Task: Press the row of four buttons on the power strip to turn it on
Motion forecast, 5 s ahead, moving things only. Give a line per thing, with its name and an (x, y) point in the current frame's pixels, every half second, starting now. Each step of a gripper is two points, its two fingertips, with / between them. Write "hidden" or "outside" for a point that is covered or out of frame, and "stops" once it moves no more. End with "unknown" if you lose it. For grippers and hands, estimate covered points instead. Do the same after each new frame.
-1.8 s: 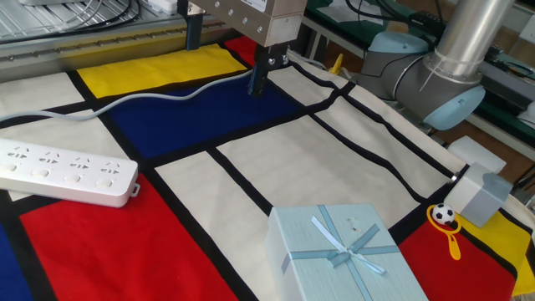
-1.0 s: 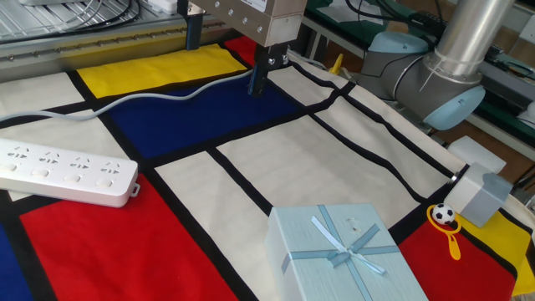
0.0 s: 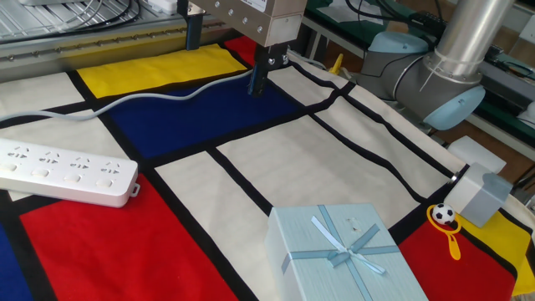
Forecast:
gripper: (255, 90)/(196, 50) (255, 90)/(196, 50) (255, 90)/(196, 50) (225, 79)/(220, 76) (224, 84)/(219, 81) (217, 82)/(212, 79) (208, 80)/(204, 77) (215, 81)/(210, 79) (222, 85)/(218, 83) (218, 84)/(213, 82) (216, 83)/(212, 80)

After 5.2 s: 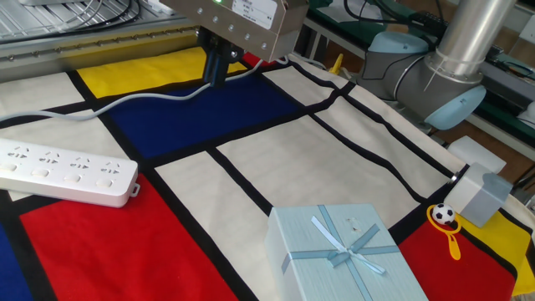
gripper: (215, 83)/(211, 80) (215, 86)/(211, 83) (211, 88)/(206, 86) (212, 91)/(194, 84) (192, 89)/(174, 83) (125, 93)/(106, 86) (63, 112)/(57, 110) (40, 126)/(35, 124) (45, 135)/(30, 129) (93, 140)/(58, 134) (112, 132)/(76, 131)

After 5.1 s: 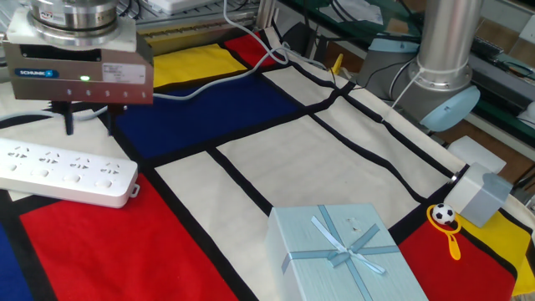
gripper: (109, 134)/(73, 133) (110, 161)/(73, 157) (118, 177)/(83, 170) (127, 180)/(94, 173) (128, 179)/(78, 168) (97, 169)/(47, 155) (86, 166)/(39, 148) (62, 151)/(12, 136) (32, 147)/outside (26, 159)/outside (25, 159)/outside

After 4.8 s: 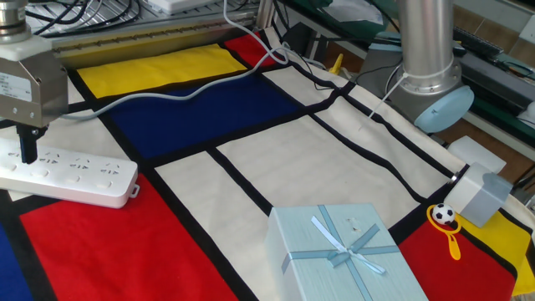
gripper: (27, 161)/outside (28, 161)/outside (38, 164)/outside (42, 166)/outside (44, 169)/outside (45, 170)/(0, 160) (43, 169)/outside (48, 175)/(4, 163) (50, 178)/(7, 167) (55, 180)/(4, 167) (61, 179)/(5, 166)

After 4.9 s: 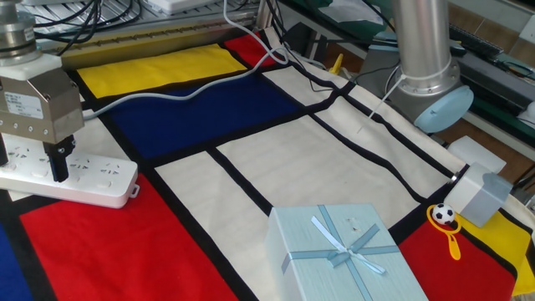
gripper: (61, 179)/(4, 166) (63, 178)/(7, 165) (63, 179)/(7, 166) (63, 181)/(7, 168) (63, 182)/(7, 169) (64, 182)/(8, 169) (64, 184)/(8, 171) (67, 183)/(12, 170) (74, 180)/(19, 168) (75, 144)/(18, 135) (77, 148)/(19, 138)

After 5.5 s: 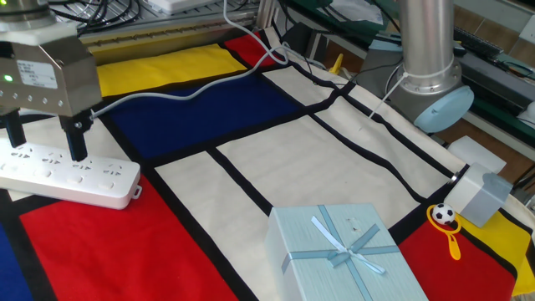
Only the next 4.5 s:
gripper: (80, 158)/(23, 147) (84, 168)/(28, 155) (86, 176)/(30, 162) (90, 181)/(35, 167) (94, 183)/(40, 169) (94, 187)/(41, 172) (95, 188)/(42, 173) stops

